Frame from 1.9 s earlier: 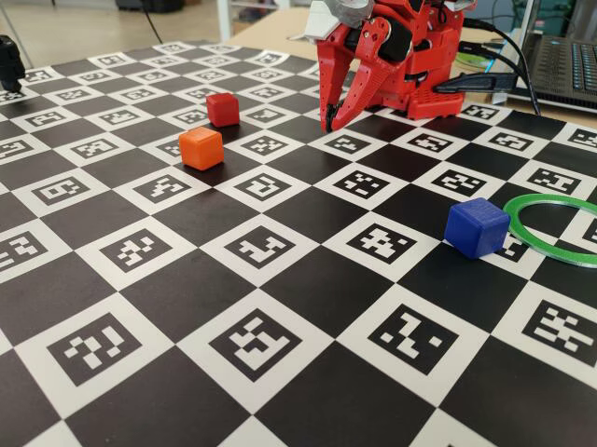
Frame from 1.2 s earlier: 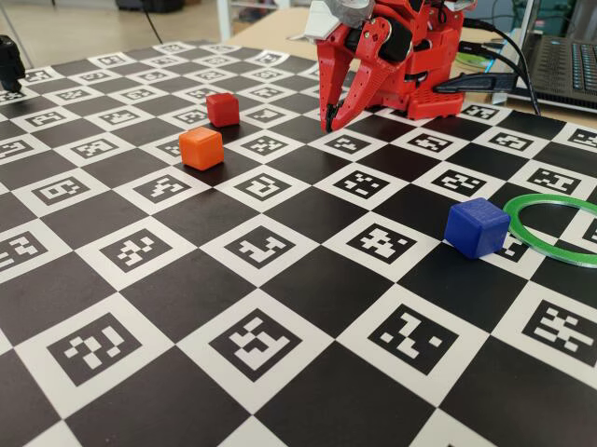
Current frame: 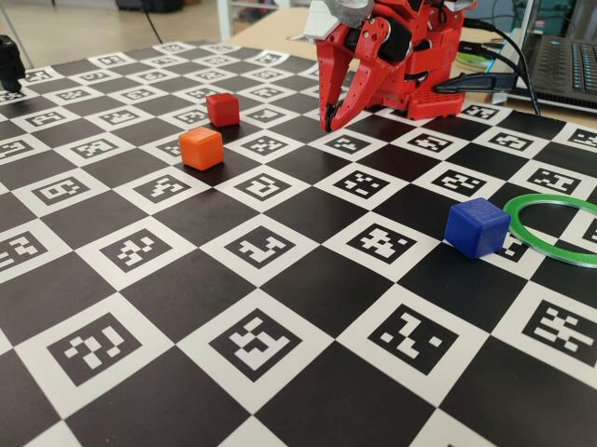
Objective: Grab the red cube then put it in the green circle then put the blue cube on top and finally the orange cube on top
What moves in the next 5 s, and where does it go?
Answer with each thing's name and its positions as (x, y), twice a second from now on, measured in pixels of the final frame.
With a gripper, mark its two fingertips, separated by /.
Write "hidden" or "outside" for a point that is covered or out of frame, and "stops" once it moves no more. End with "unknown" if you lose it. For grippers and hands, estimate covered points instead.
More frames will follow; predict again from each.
red robot gripper: (333, 129)/(325, 131) (326, 109)/(319, 110) outside outside (201, 43)/(267, 36) (184, 99)/(250, 88) (179, 118)/(245, 108) (175, 118)/(245, 110) (173, 116)/(244, 111) (191, 115)/(248, 109) (209, 114)/(251, 106)

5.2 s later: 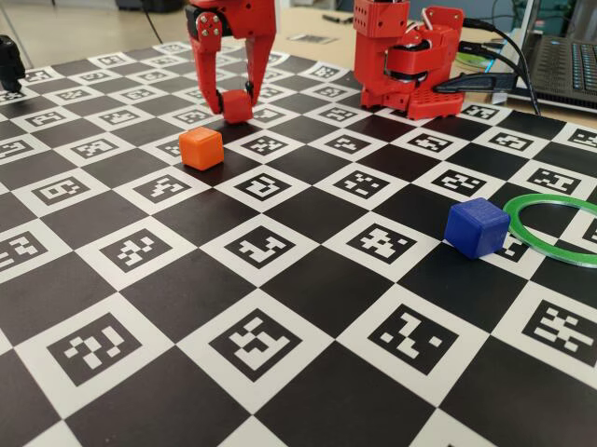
red cube: (236, 106) (361, 94) (486, 82) (563, 95) (569, 147) (573, 192) (569, 209) stops
red robot gripper: (216, 114)/(253, 105) (338, 107)/(373, 95) (459, 100)/(493, 85) (538, 117)/(569, 98) (555, 169)/(578, 146) (564, 214)/(584, 188) (550, 230)/(579, 203) (556, 221)/(583, 192) (576, 184)/(595, 148) (546, 112)/(565, 90) (476, 92)/(521, 81)

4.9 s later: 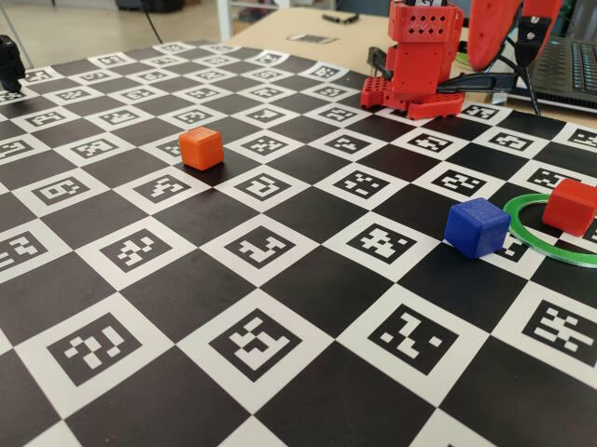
blue cube: (477, 228) (477, 228) (477, 228) (477, 228) (477, 228) (476, 229) (470, 231) (464, 223) (484, 83) (578, 17) hidden
red robot gripper: (479, 70)/(523, 66) (465, 182)/(509, 140) (473, 236)/(518, 188) (445, 266)/(501, 210) (425, 263)/(499, 213) (409, 259)/(502, 222) (422, 257)/(493, 222) (431, 245)/(485, 210) (445, 114)/(505, 75) (558, 53)/(595, 19) (592, 98)/(595, 67)

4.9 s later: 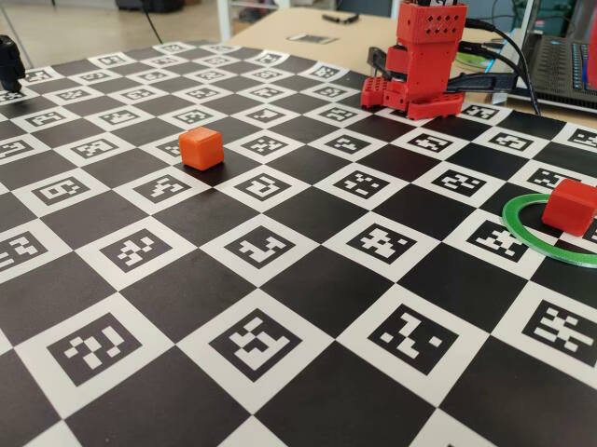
red robot gripper: (593, 90)/(595, 60) (586, 128)/(595, 97) (579, 165)/(595, 134) (576, 189)/(595, 157) (569, 193)/(595, 163) (562, 192)/(595, 163) (553, 185)/(595, 156) (545, 177)/(595, 149) (411, 147)/(476, 124) (277, 117)/(354, 99) (144, 87)/(233, 74)

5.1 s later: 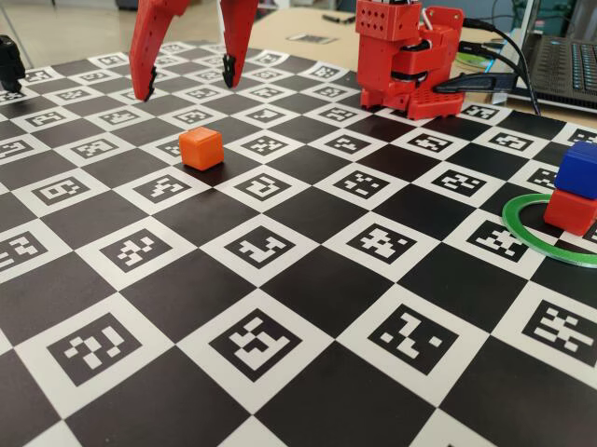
orange cube: (201, 149) (201, 149) (201, 149) (201, 149) (202, 149) (218, 120) (254, 49) (379, 27) (534, 42) (568, 72) (595, 97)
red robot gripper: (144, 102)/(231, 88) (149, 155)/(229, 138) (145, 165)/(220, 143) (156, 172)/(219, 147) (172, 175)/(218, 150) (201, 143)/(233, 122) (232, 71)/(272, 53) (354, 52)/(394, 31) (511, 69)/(542, 43) (559, 97)/(572, 70) (595, 121)/(595, 92)

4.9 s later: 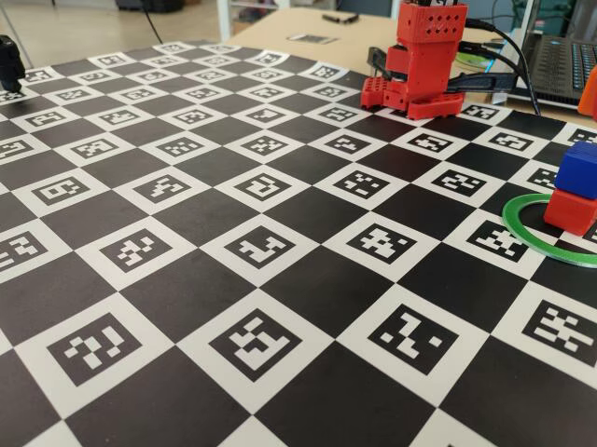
orange cube: (595, 96) (593, 102) (590, 108) (595, 112) (595, 118) (595, 127) stops
red robot gripper: (595, 119)/(595, 91) (590, 126)/(595, 97) (584, 133)/(595, 102) (595, 137)/(595, 107) (595, 142)/(595, 112) (595, 153)/(595, 122) (593, 157)/(595, 125) (590, 160)/(595, 128) (581, 163)/(595, 126) outside outside

